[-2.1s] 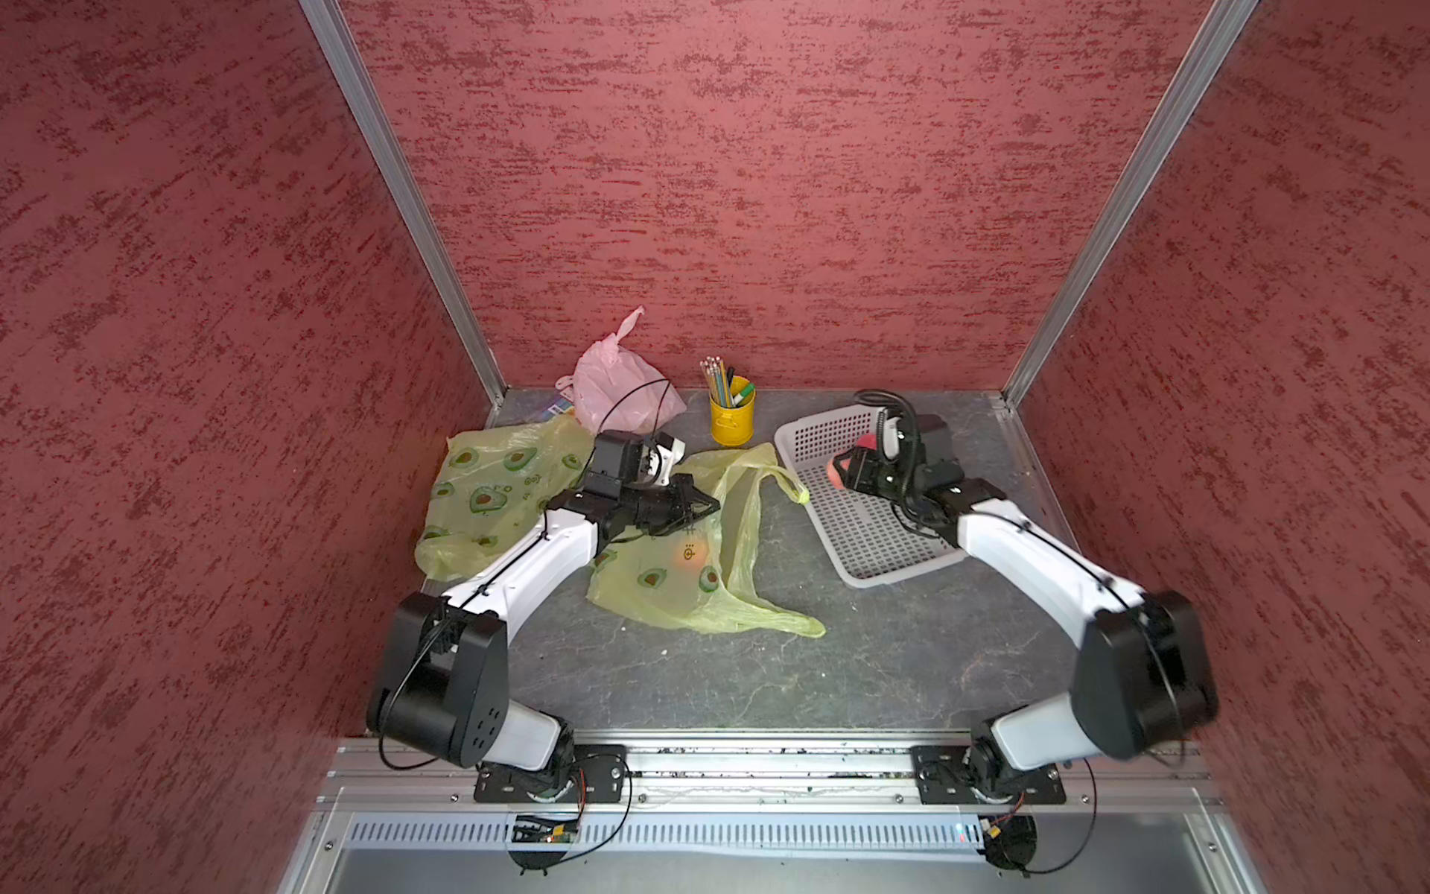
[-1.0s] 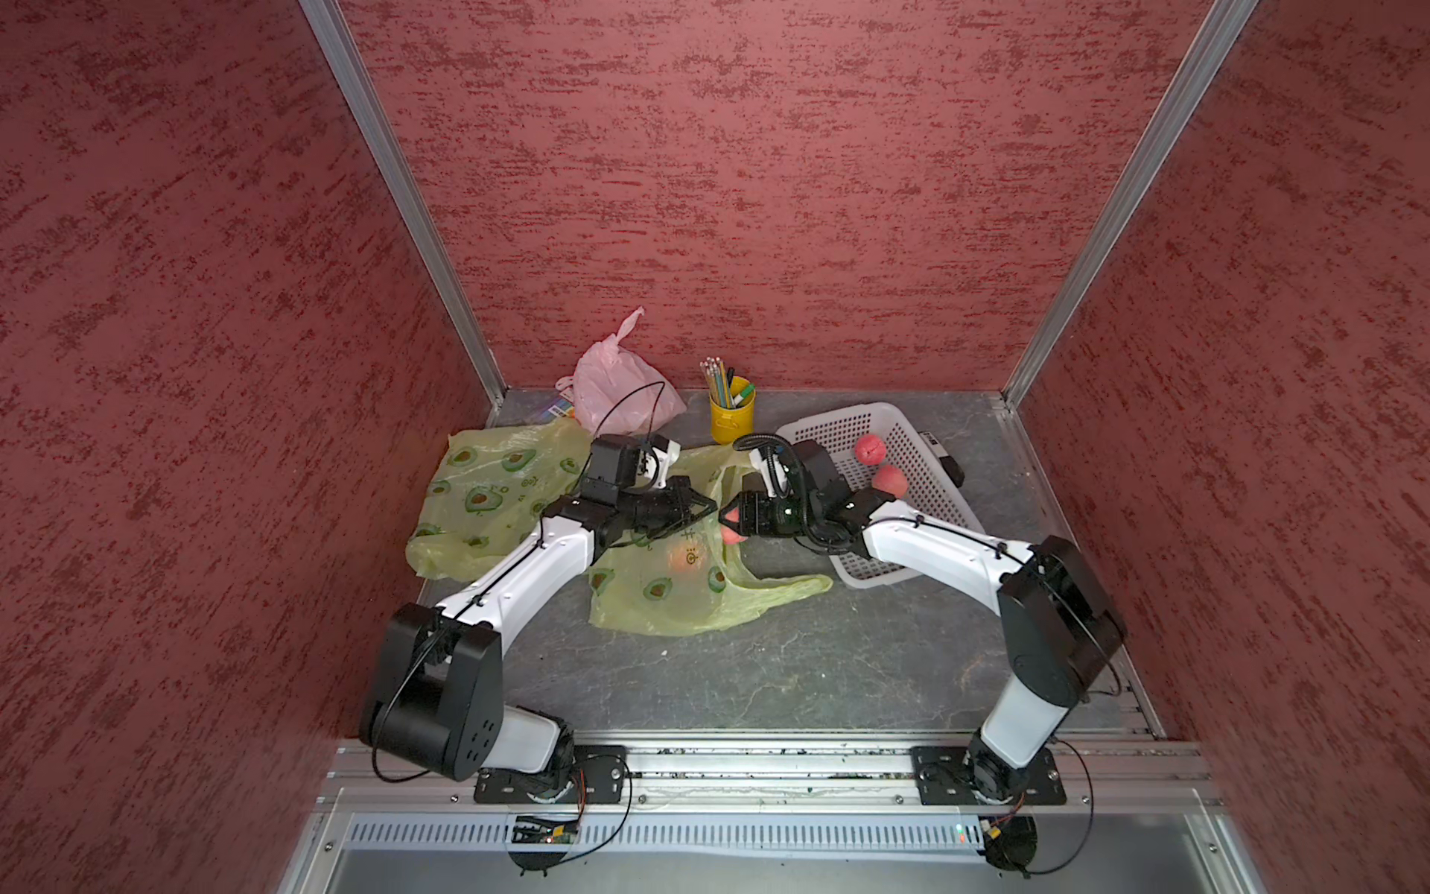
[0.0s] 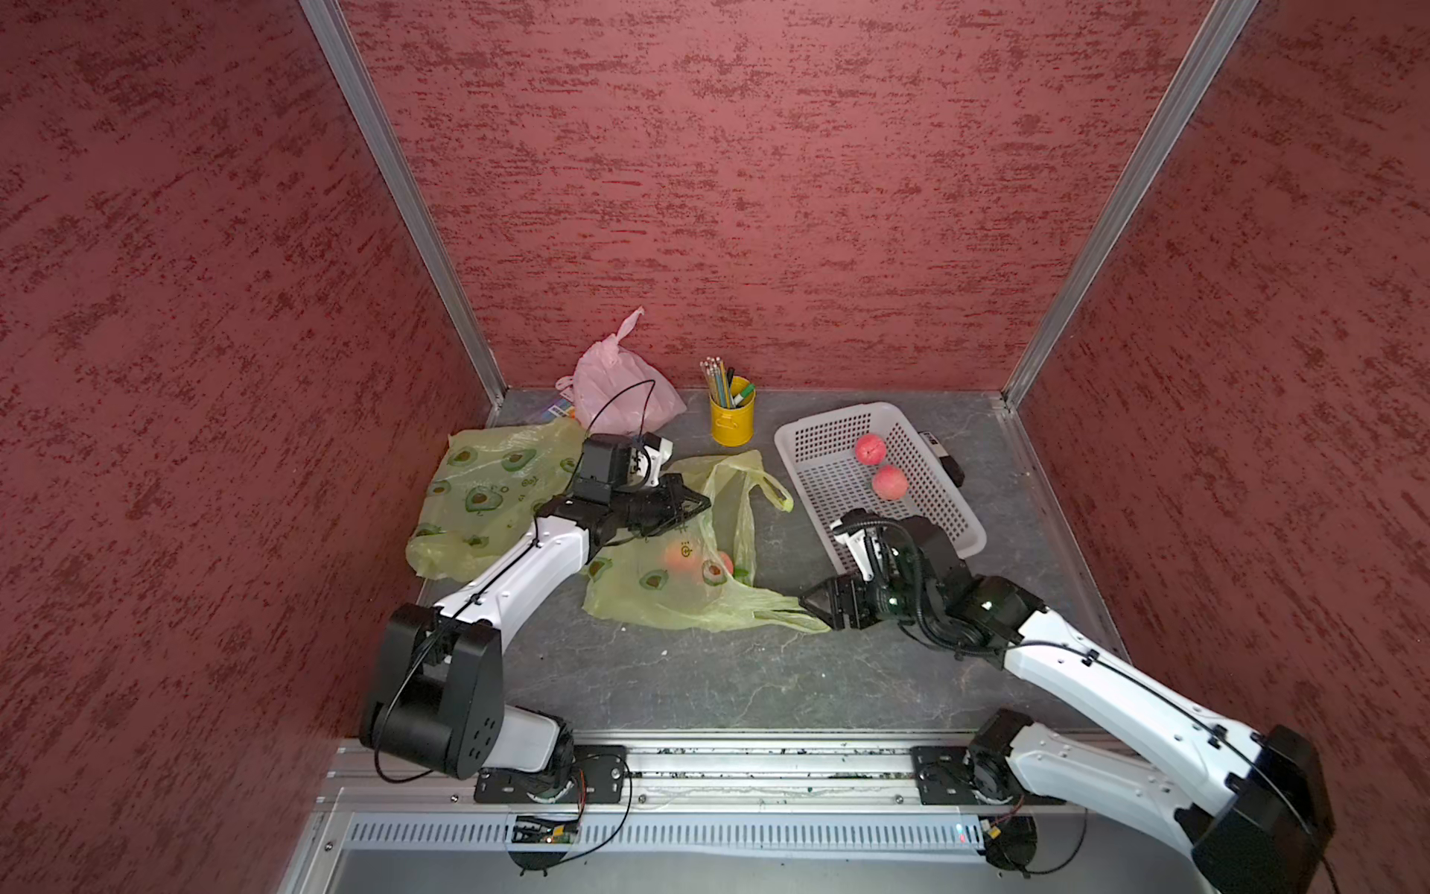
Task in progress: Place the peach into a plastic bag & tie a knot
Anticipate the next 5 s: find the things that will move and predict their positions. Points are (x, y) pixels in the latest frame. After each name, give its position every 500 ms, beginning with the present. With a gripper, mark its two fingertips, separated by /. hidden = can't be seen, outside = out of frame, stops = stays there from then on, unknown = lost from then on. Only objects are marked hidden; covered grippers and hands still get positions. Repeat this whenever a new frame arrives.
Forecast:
robot's left gripper: (709, 503)/(709, 503) (708, 503)/(708, 503) (707, 505)/(707, 505) (671, 496)/(701, 486) (708, 476)/(757, 509) (693, 456)/(745, 475) (707, 476)/(707, 476) (715, 489)/(715, 489) (721, 492)/(721, 492) (724, 478)/(724, 478) (700, 486)/(727, 501)
robot's right gripper: (797, 603)/(826, 594) (797, 616)/(824, 610) (797, 611)/(804, 610) (778, 535)/(778, 535) (721, 448)/(721, 448) (694, 446)/(694, 446) (713, 435)/(713, 435) (703, 437)/(731, 431) (700, 461)/(713, 457) (694, 434)/(694, 434) (688, 410)/(688, 410)

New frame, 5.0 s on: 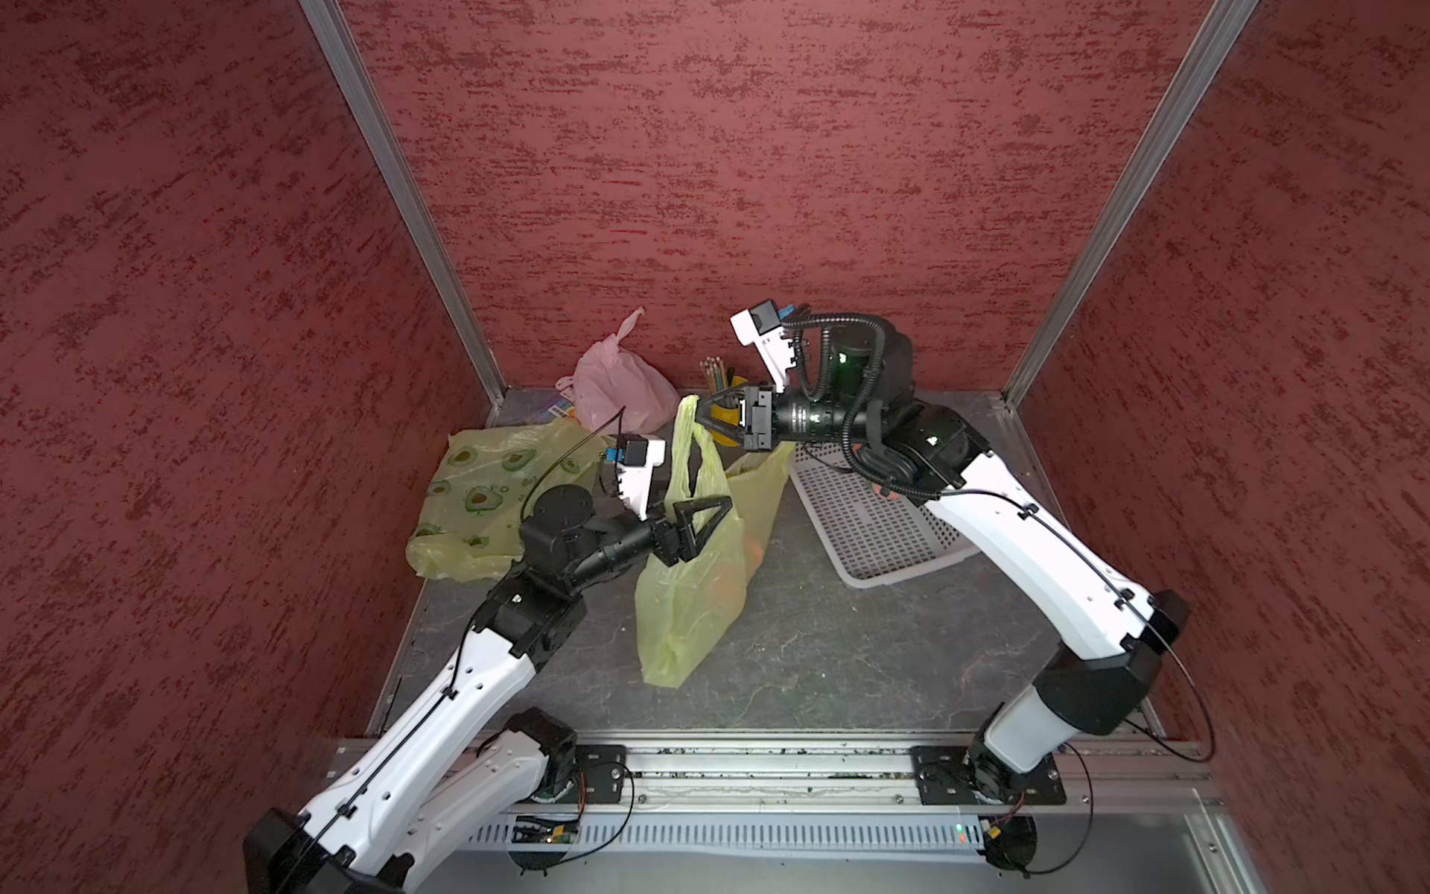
peach: (726, 579) (674, 585) (668, 571) (676, 553) (669, 542) (664, 532) (680, 536) (718, 534) (761, 553) (741, 572) (747, 574)
yellow-green plastic bag: (704, 550) (667, 545) (658, 535) (658, 527) (646, 523) (638, 519) (645, 532) (672, 532) (711, 551) (690, 561) (704, 561)
robot's left gripper: (702, 485)/(729, 501) (657, 488)/(701, 505) (635, 436)/(707, 455) (593, 428)/(646, 428) (636, 454)/(649, 455) (652, 466)/(652, 466) (662, 473)/(662, 473) (690, 493)/(690, 493) (718, 507)/(718, 507) (721, 495)/(721, 495) (740, 509)/(740, 509)
robot's right gripper: (689, 410)/(689, 410) (676, 412)/(676, 412) (646, 402)/(646, 402) (642, 407)/(642, 407) (646, 405)/(646, 405) (718, 364)/(760, 366) (706, 403)/(741, 405) (742, 414)/(742, 414) (722, 458)/(722, 458) (707, 496)/(707, 496) (703, 484)/(703, 484)

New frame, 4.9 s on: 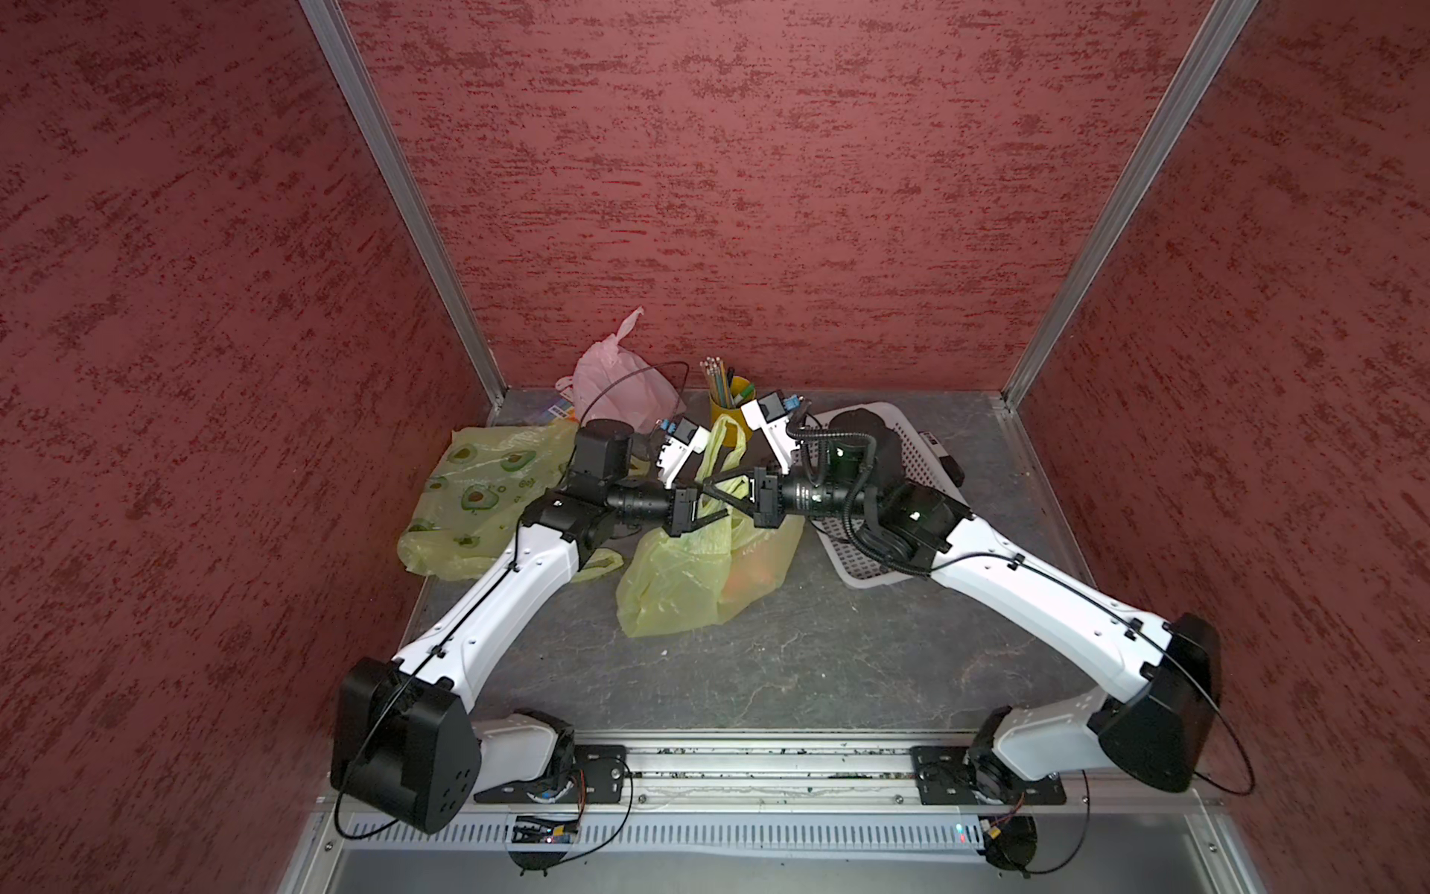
peach: (751, 570) (726, 599) (726, 597) (753, 543) (755, 540) (754, 544) (748, 556) (755, 569) (769, 577) stops
yellow-green plastic bag: (704, 559) (708, 572) (711, 572) (708, 548) (707, 544) (707, 542) (707, 541) (719, 550) (737, 563) stops
robot's left gripper: (737, 507)/(737, 507) (746, 509)/(753, 514) (742, 508)/(761, 522) (731, 483)/(755, 505) (726, 470)/(751, 495) (727, 469)/(754, 497) (729, 467)/(756, 495) (708, 484)/(728, 498) (741, 493)/(747, 499) (758, 488)/(772, 504) (752, 492)/(763, 504)
robot's right gripper: (702, 487)/(702, 487) (707, 472)/(707, 472) (703, 473)/(703, 473) (692, 472)/(692, 472) (687, 467)/(687, 467) (705, 454)/(705, 454) (714, 457)/(714, 457) (778, 463)/(778, 463) (749, 483)/(749, 483) (722, 463)/(722, 463) (726, 465)/(726, 465)

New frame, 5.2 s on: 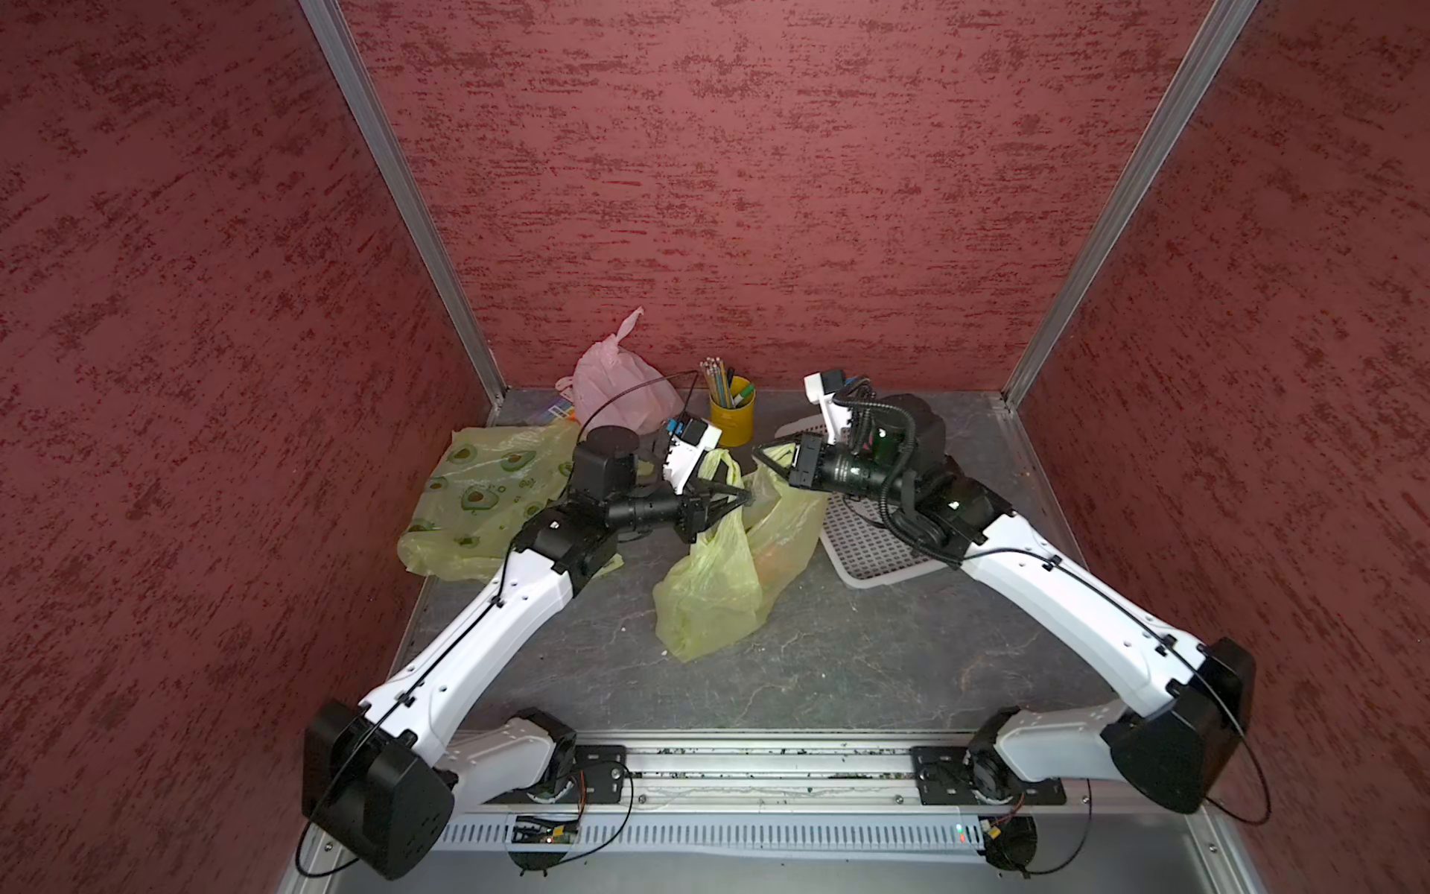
peach: (771, 565) (758, 564) (749, 561) (745, 561) (731, 561) (725, 559) (731, 546) (735, 543) (735, 543) (747, 529) (765, 506)
yellow-green plastic bag: (735, 559) (729, 545) (719, 540) (715, 541) (704, 537) (698, 536) (701, 533) (705, 532) (704, 533) (716, 517) (736, 489)
robot's left gripper: (745, 494)/(747, 496) (695, 490)/(695, 490) (679, 466)/(679, 466) (666, 469)/(666, 469) (666, 467)/(666, 467) (667, 471)/(667, 471) (665, 476)/(665, 476) (663, 474)/(663, 474) (665, 474)/(665, 474) (665, 474)/(665, 474) (674, 462)/(674, 462)
robot's right gripper: (754, 448)/(754, 448) (802, 420)/(802, 420) (779, 457)/(795, 461) (833, 443)/(865, 465) (779, 456)/(799, 476) (754, 444)/(754, 444) (777, 395)/(794, 404) (827, 397)/(848, 413) (799, 407)/(822, 429) (749, 440)/(769, 456) (754, 420)/(754, 420)

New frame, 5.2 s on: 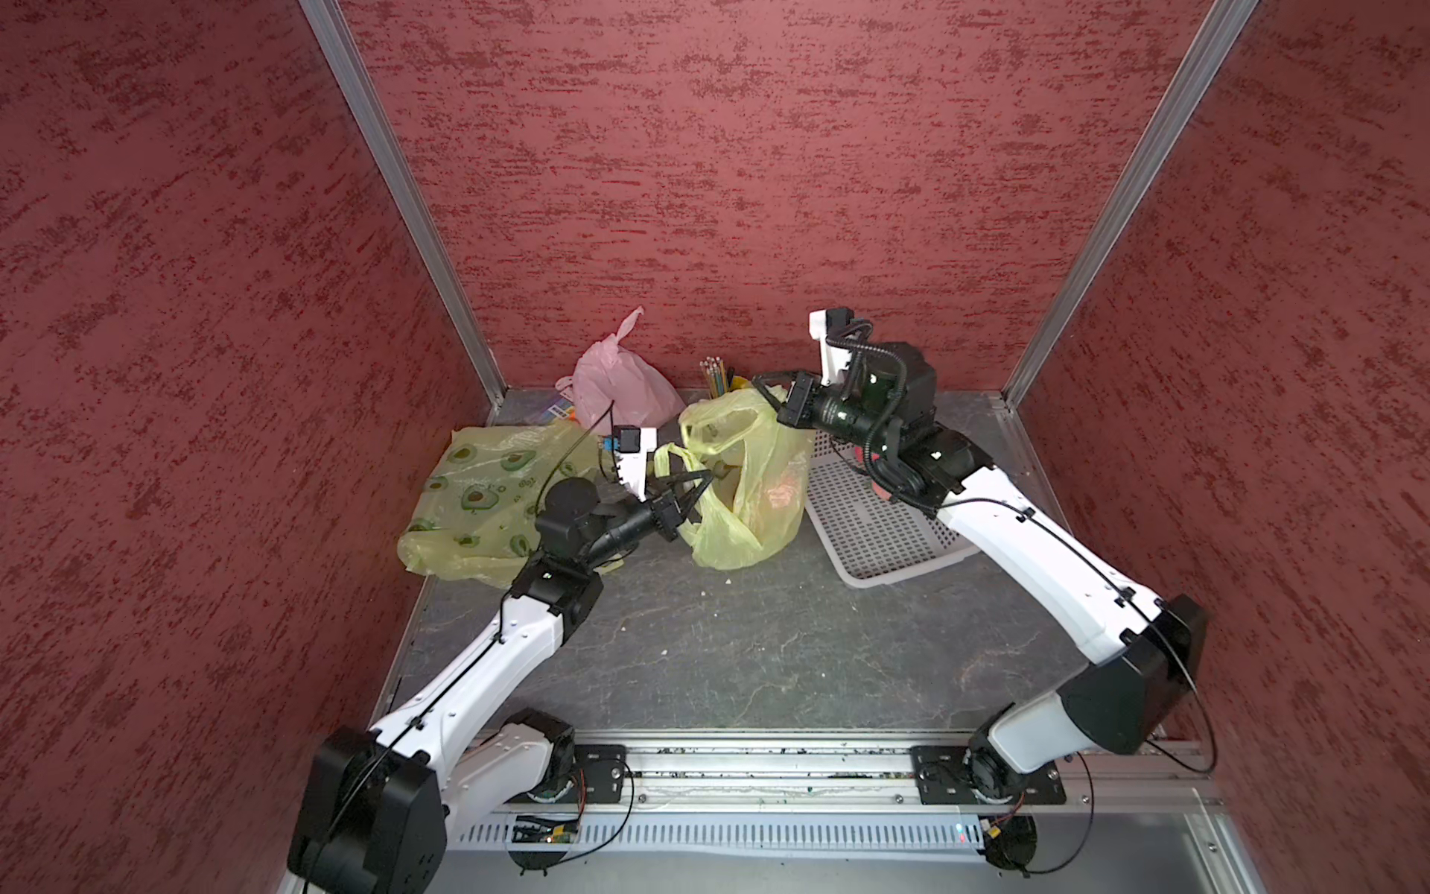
peach: (773, 496) (735, 485) (723, 491) (728, 507) (734, 524) (719, 525) (698, 522) (677, 519) (711, 543) (722, 594) (713, 614)
yellow-green plastic bag: (744, 478) (731, 512) (727, 532) (727, 543) (728, 554) (726, 555) (723, 554) (719, 552) (738, 547) (739, 556) (732, 560)
robot's left gripper: (709, 474)/(709, 474) (706, 506)/(706, 506) (718, 517)/(718, 517) (708, 523)/(708, 523) (691, 553)/(691, 553) (745, 559)/(745, 559) (750, 561)/(750, 561) (761, 555)/(761, 555) (753, 527)/(753, 527) (741, 500)/(741, 500) (744, 516)/(744, 516)
robot's right gripper: (752, 381)/(752, 381) (752, 547)/(752, 547) (726, 526)/(734, 528) (759, 470)/(786, 471) (739, 508)/(750, 509) (722, 509)/(727, 511) (713, 517)/(718, 520) (724, 509)/(728, 512) (717, 463)/(752, 474) (775, 421)/(819, 424) (727, 466)/(745, 458)

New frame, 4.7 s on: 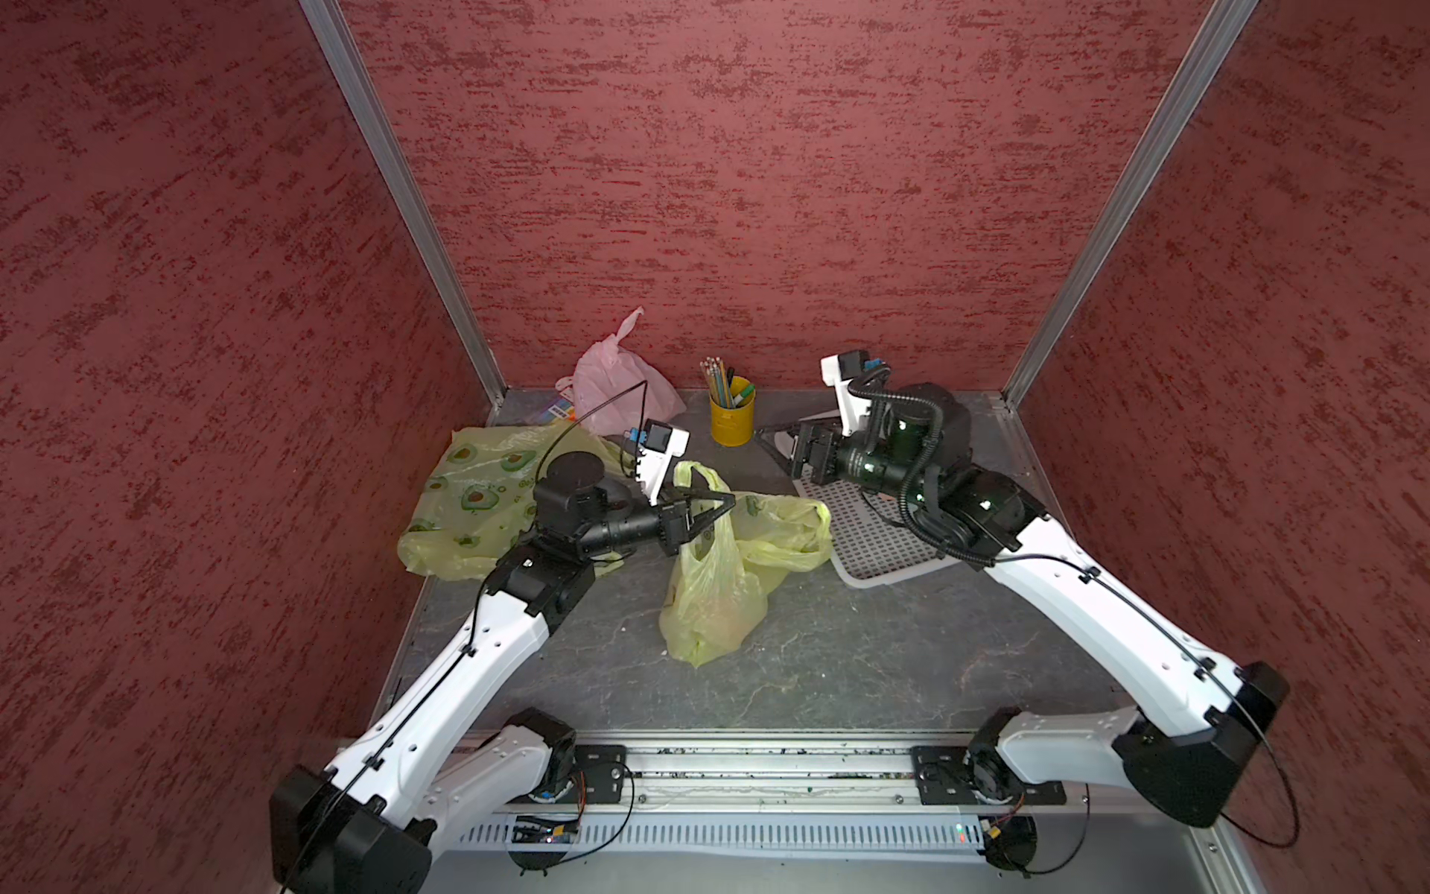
peach: (715, 617) (712, 611) (709, 606) (695, 586) (679, 574) (690, 582) (698, 588) (699, 588) (699, 588) (724, 543) (716, 573)
yellow-green plastic bag: (731, 565) (732, 556) (734, 547) (720, 535) (704, 535) (708, 537) (717, 530) (726, 523) (726, 523) (737, 496) (733, 522)
robot's left gripper: (735, 501)/(735, 501) (746, 517)/(746, 517) (744, 510)/(751, 520) (653, 448)/(703, 481) (679, 429)/(727, 453) (688, 457)/(701, 465) (694, 464)/(694, 464) (700, 469)/(700, 469) (702, 473)/(702, 473) (704, 474)/(704, 474) (713, 455)/(713, 455)
robot's right gripper: (755, 434)/(785, 430) (715, 478)/(730, 470) (712, 468)/(712, 468) (713, 398)/(713, 398) (659, 412)/(659, 412) (668, 406)/(668, 406) (747, 364)/(782, 367) (815, 371)/(851, 377) (819, 388)/(819, 388) (791, 373)/(791, 373) (721, 442)/(721, 442)

